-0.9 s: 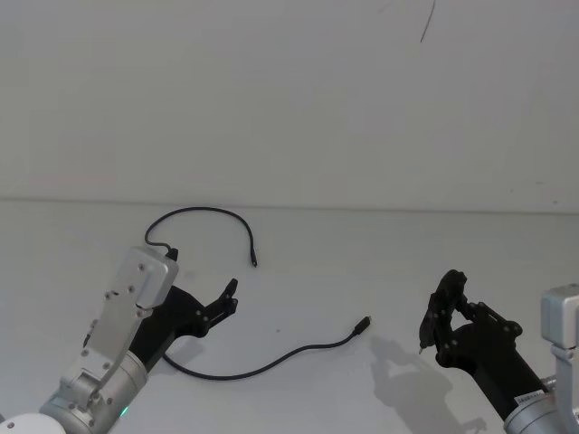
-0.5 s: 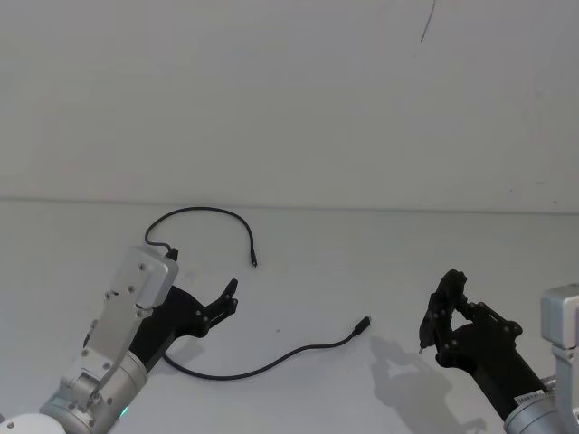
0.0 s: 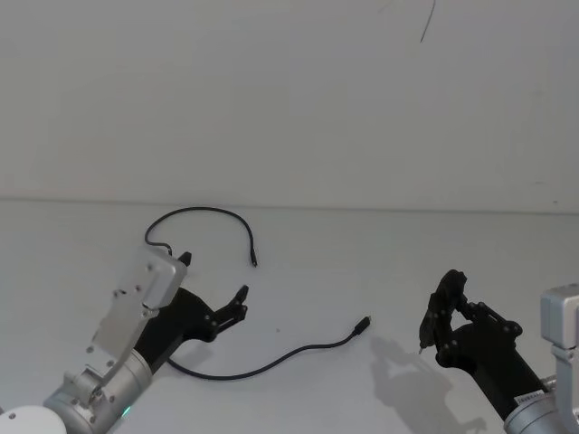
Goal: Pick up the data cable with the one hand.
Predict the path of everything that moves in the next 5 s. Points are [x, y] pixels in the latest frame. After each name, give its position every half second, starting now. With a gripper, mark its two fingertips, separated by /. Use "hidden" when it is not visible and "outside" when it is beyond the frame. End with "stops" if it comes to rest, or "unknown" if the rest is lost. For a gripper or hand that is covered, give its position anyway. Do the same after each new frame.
robot's left gripper: [193, 253]/[247, 287] [232, 270]/[277, 311] [274, 298]/[310, 346] [304, 330]/[329, 381] [310, 336]/[332, 386] [310, 333]/[333, 381] [303, 329]/[327, 375] [306, 335]/[323, 365] [310, 345]/[316, 355] [312, 345]/[314, 348] [301, 345]/[303, 349]

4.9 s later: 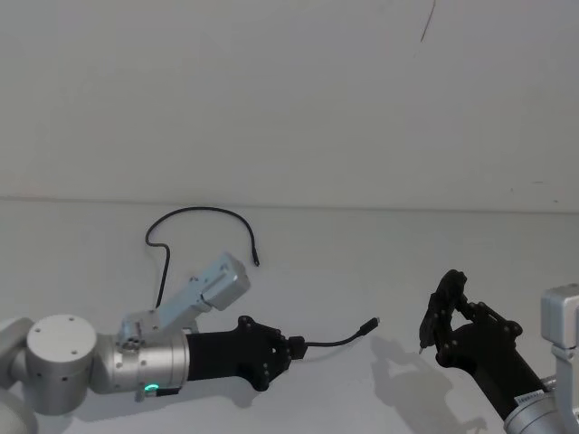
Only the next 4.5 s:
black data cable: [223, 298] [219, 303] [216, 305] stops
black voltage tester pen: [440, 307] [440, 307] [439, 301] [437, 296] [430, 291] [425, 288] [418, 287] [410, 287] [404, 286] [403, 284]
robot's left gripper: [306, 343]/[308, 347] [286, 351]/[288, 356] [278, 355]/[279, 360] stops
robot's right gripper: [436, 301]/[453, 297] [436, 301]/[453, 297] [437, 299]/[453, 295] [435, 287]/[451, 285] [428, 281]/[443, 281] [424, 277]/[438, 277] [419, 276]/[433, 276] [410, 277]/[424, 277] [403, 275]/[417, 275] [402, 273]/[416, 273]

